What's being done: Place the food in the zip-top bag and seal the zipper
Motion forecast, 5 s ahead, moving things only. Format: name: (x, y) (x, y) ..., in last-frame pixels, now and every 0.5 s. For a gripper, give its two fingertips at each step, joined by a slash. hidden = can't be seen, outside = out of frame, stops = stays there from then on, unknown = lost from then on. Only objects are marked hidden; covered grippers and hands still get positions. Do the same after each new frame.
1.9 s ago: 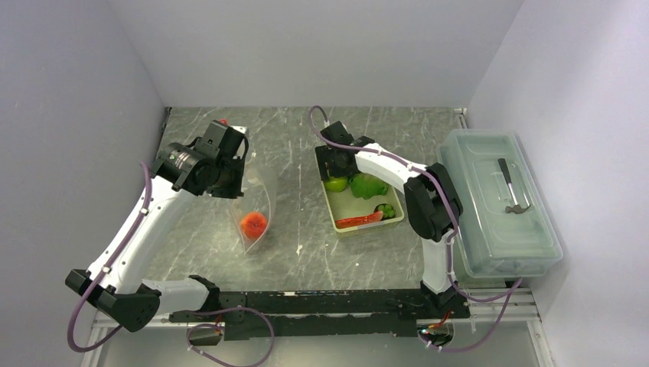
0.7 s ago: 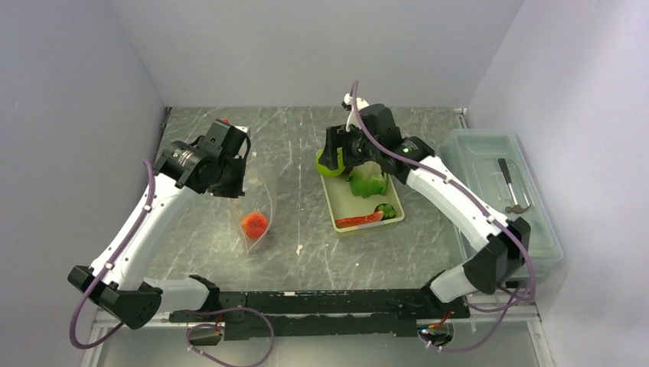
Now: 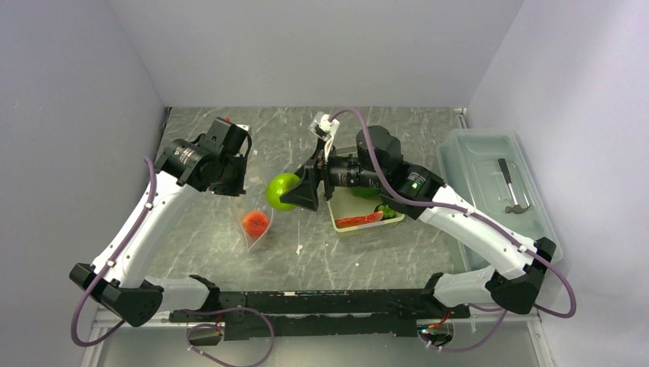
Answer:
clear zip-top bag: (255, 204) (255, 204) (261, 205) (262, 205) (261, 208) (262, 206) (261, 206) (261, 206) (263, 206) (271, 201) (283, 192)
green apple: (284, 192) (265, 211) (260, 201) (262, 189) (265, 216) (267, 222) (265, 223) (266, 223) (267, 223) (275, 217) (297, 205)
orange-red fruit: (256, 224) (257, 225) (260, 225) (253, 223) (246, 230) (252, 232) (251, 231) (252, 231) (252, 232) (265, 228) (293, 216)
robot's left gripper: (238, 192)/(238, 192) (240, 193)/(240, 193) (242, 195)/(242, 195) (245, 194)/(245, 194) (246, 194)/(246, 194) (246, 194)/(246, 194) (247, 194)/(247, 194) (248, 194)/(248, 194) (248, 194)/(248, 194) (246, 194)/(246, 194) (252, 195)/(252, 195)
robot's right gripper: (281, 196)/(292, 176) (262, 215)/(271, 195) (256, 204)/(270, 185) (254, 189)/(274, 173) (251, 187)/(276, 169) (270, 185)/(294, 166) (285, 213)/(305, 194) (283, 214)/(305, 202) (282, 195)/(293, 190) (296, 185)/(296, 185) (303, 167)/(303, 167)

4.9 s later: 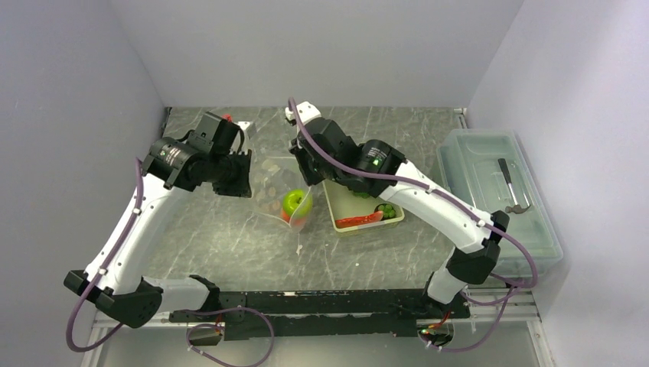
clear zip-top bag: (282, 190) (288, 211) (282, 178) (281, 183) (277, 196) (280, 195) (278, 193) (263, 197) (257, 200) stops
green apple: (297, 204) (296, 213) (282, 170) (283, 182) (270, 201) (284, 198) (287, 195) (259, 197) (253, 202) stops
orange-red fruit: (295, 214) (276, 231) (278, 197) (285, 208) (268, 225) (284, 223) (285, 220) (257, 222) (251, 227) stops
robot's left gripper: (251, 194)/(251, 194) (264, 203)/(264, 203) (256, 171)/(257, 171) (257, 186)/(258, 186) (258, 180)/(258, 180) (250, 182)/(250, 182) (245, 182)/(245, 182) (231, 182)/(231, 182) stops
robot's right gripper: (303, 167)/(303, 167) (318, 188)/(318, 188) (311, 156)/(311, 156) (313, 170)/(313, 170) (311, 177)/(312, 177) (312, 166)/(312, 166) (307, 166)/(307, 165) (293, 171)/(293, 171) (291, 179)/(292, 179) (288, 179)/(296, 177) (288, 163)/(307, 155)

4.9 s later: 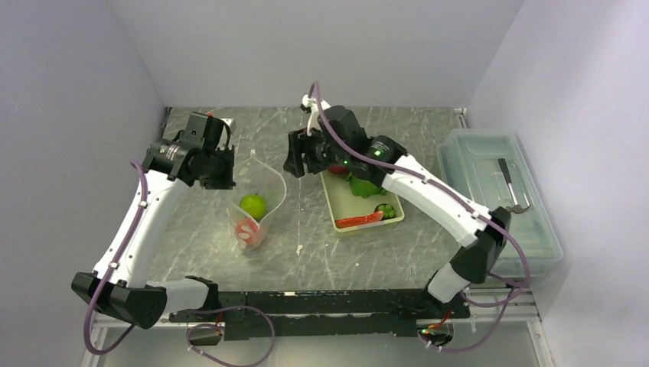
napa cabbage: (370, 173) (370, 173) (370, 173) (369, 173) (368, 173) (368, 173) (367, 172) (365, 169) (363, 165) stops
robot's right gripper: (286, 166)/(303, 159) (318, 159)/(347, 150) (351, 173)/(383, 166) (359, 173)/(390, 170) (361, 170)/(390, 168) (356, 168)/(385, 168) (353, 169)/(380, 169) (350, 160)/(377, 162) (351, 154)/(378, 158) (352, 152)/(376, 156) (364, 156)/(366, 156)

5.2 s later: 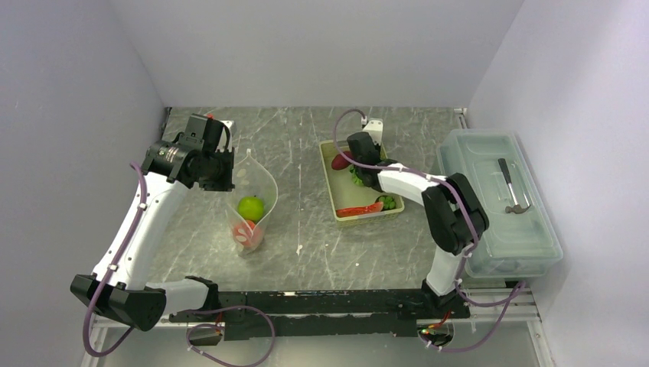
clear zip-top bag: (251, 201) (251, 201) (251, 201) (252, 201) (253, 201) (253, 201) (254, 201) (255, 203) (248, 209) (244, 216) (243, 217)
orange-red fruit: (247, 234) (247, 234) (247, 234) (247, 234) (246, 235) (246, 235) (245, 236) (248, 236) (240, 237) (233, 236) (228, 236)
napa cabbage: (367, 163) (365, 158) (360, 155) (341, 163) (301, 175) (281, 171) (266, 167) (261, 179) (259, 193) (259, 212) (255, 219)
robot's right gripper: (366, 157)/(369, 157) (369, 148)/(373, 148) (357, 154)/(361, 152) (341, 162)/(344, 159) (300, 175)/(301, 172) (280, 171)/(282, 169) (265, 164)/(267, 163) (261, 180)/(263, 179) (258, 193)/(262, 192) (259, 214)/(262, 212) (258, 223)/(261, 221)

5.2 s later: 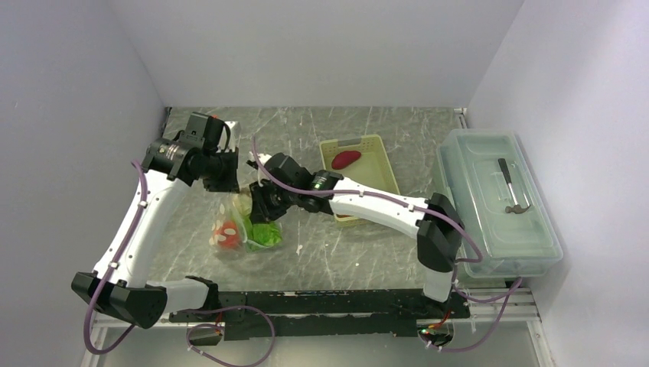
clear zip-top bag: (242, 217) (252, 212) (252, 213) (249, 214) (263, 205) (266, 210) (265, 213) (254, 217) (237, 225) (240, 226) (255, 220)
green apple: hidden hidden hidden (232, 211) hidden hidden hidden hidden (208, 233) (219, 233) hidden
orange-red fruit: (227, 235) (240, 231) (240, 234) (240, 237) (262, 230) (265, 237) (257, 242) (244, 247) (231, 256) (237, 257) (246, 252)
napa cabbage: (253, 220) (254, 203) (254, 203) (254, 205) (260, 199) (263, 203) (262, 207) (253, 213) (242, 222) (246, 223) (256, 218)
robot's right gripper: (253, 220)/(256, 218) (256, 202)/(260, 202) (252, 203)/(256, 203) (246, 204)/(260, 205) (251, 190)/(271, 188) (251, 198)/(278, 192) (251, 194)/(279, 187) (264, 187)/(268, 186) (256, 195)/(257, 195) (251, 199)/(252, 199) (256, 193)/(263, 190)

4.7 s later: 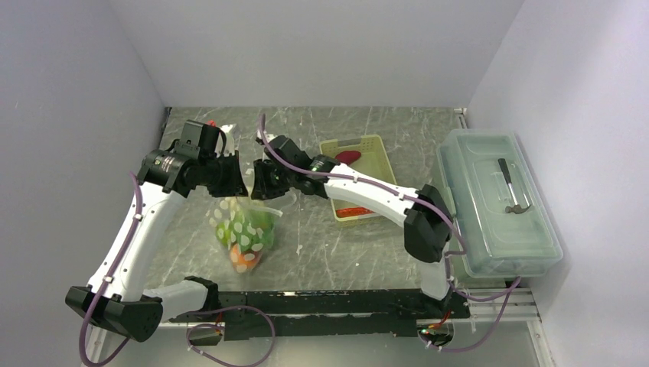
clear zip-top bag: (246, 225) (262, 216) (263, 216) (264, 217) (265, 212) (277, 189) (283, 198) (286, 195) (277, 194) stops
orange-red fruit: (245, 255) (247, 248) (247, 249) (247, 249) (245, 250) hidden hidden (306, 211) (288, 218) stops
napa cabbage: (251, 222) (260, 214) (261, 215) (260, 217) (262, 212) (280, 187) (280, 199) (287, 194) (276, 193) stops
robot's left gripper: (247, 193)/(247, 193) (247, 193)/(247, 193) (247, 193)/(247, 193) (246, 194)/(246, 194) (244, 196)/(245, 196) (238, 193)/(238, 193) (234, 181)/(234, 181) (234, 176)/(253, 177) (242, 182)/(267, 184) (246, 188)/(267, 189) (255, 191)/(255, 191)
robot's right gripper: (252, 197)/(256, 196) (262, 190)/(276, 183) (272, 188)/(290, 177) (270, 200)/(286, 189) (279, 185)/(279, 185) (282, 162)/(282, 161) (291, 161)/(291, 161) (288, 161)/(288, 161) (283, 161)/(284, 161) stops

